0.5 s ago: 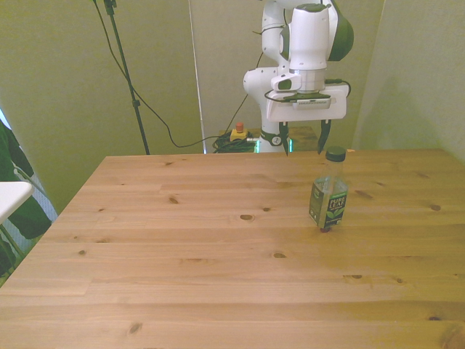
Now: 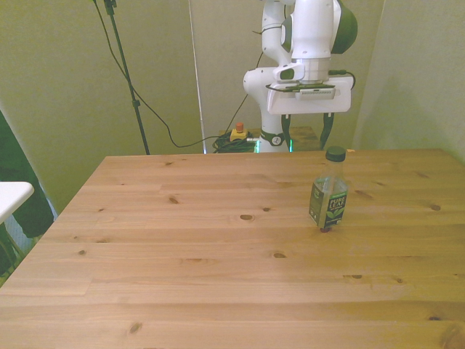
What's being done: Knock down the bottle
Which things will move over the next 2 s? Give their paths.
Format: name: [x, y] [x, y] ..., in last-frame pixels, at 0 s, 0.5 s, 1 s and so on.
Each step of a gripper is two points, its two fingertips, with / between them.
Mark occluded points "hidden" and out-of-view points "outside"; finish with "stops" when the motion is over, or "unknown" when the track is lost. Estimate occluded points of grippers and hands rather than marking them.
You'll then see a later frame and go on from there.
clear plastic tea bottle: [329, 193] [329, 193] [329, 193] [335, 202] [341, 213]
robot gripper: [289, 152]/[321, 150] [309, 153]/[328, 153] [316, 156]/[322, 156] [336, 177]/[339, 177] [358, 203]/[362, 203]

